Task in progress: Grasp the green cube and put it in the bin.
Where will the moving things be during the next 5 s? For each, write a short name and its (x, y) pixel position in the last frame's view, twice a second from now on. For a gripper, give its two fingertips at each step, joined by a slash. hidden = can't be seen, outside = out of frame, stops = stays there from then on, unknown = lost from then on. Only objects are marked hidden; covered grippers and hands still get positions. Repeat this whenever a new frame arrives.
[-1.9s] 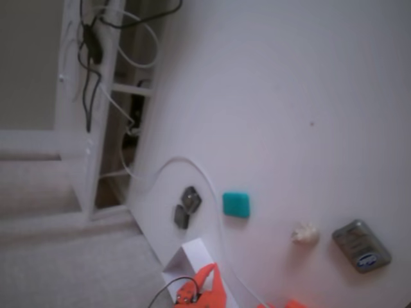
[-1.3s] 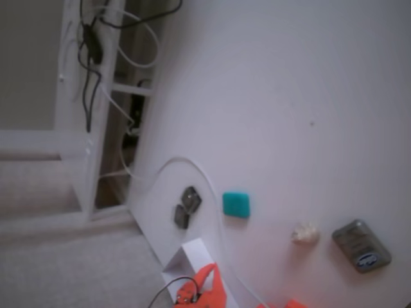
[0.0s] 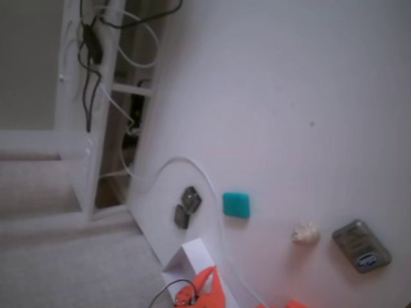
green cube: (236, 205) (236, 205) (236, 205) (236, 205) (236, 205) (236, 205) (236, 205) (236, 205) (236, 204) (232, 202) (225, 199)
orange gripper: (213, 266)/(215, 266) (146, 265)/(151, 265) (153, 230)/(164, 245) (179, 188)/(196, 220) (206, 180)/(219, 220) (225, 175)/(235, 219) (232, 181)/(240, 222) (235, 186)/(242, 223) (237, 188)/(241, 220) (232, 188)/(237, 216) (225, 185)/(231, 213)

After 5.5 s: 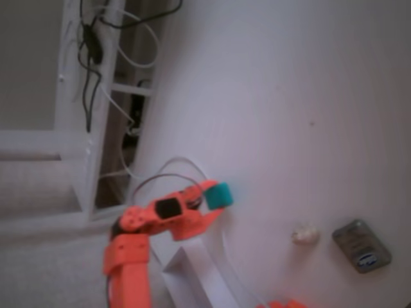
green cube: (218, 196) (137, 214) (150, 284) (164, 287) (175, 287) (181, 285) (187, 282) (190, 280) stops
orange gripper: (217, 182)/(224, 209) (127, 204)/(150, 220) (143, 281)/(161, 282) (156, 284)/(174, 284) (165, 282)/(183, 282) (168, 271)/(187, 274) (171, 261)/(192, 267) (179, 258)/(197, 263) (201, 263)/(206, 264) (213, 262)/(216, 262) (215, 261)/(218, 261)

